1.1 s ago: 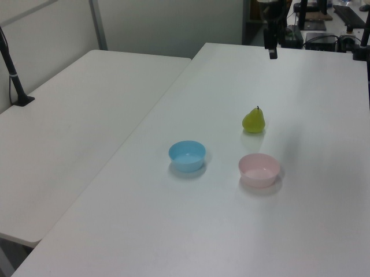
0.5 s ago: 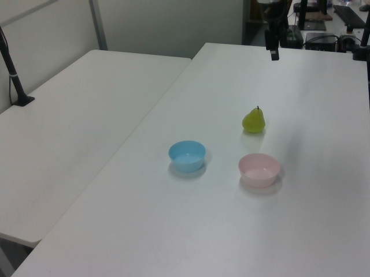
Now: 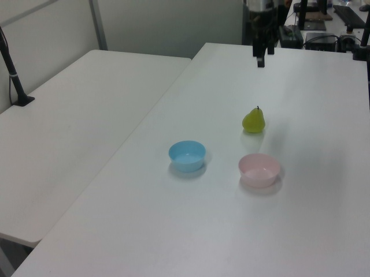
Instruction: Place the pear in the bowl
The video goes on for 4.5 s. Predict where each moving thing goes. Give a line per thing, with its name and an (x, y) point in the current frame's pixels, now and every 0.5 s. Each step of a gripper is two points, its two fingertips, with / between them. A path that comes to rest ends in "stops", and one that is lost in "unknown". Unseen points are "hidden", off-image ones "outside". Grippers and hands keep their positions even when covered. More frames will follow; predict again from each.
green pear: (254, 121) (254, 121) (254, 121) (253, 119) (250, 107) (250, 91) (253, 114) (259, 151) (255, 164) (253, 166)
gripper: (272, 55)/(262, 67) (256, 86)/(249, 99) (257, 111)/(252, 126) (257, 117)/(254, 131) (253, 106)/(249, 118) (253, 83)/(249, 94) (252, 112)/(250, 125) (261, 151)/(262, 166) (256, 150)/(256, 172) (250, 124)/(247, 144)

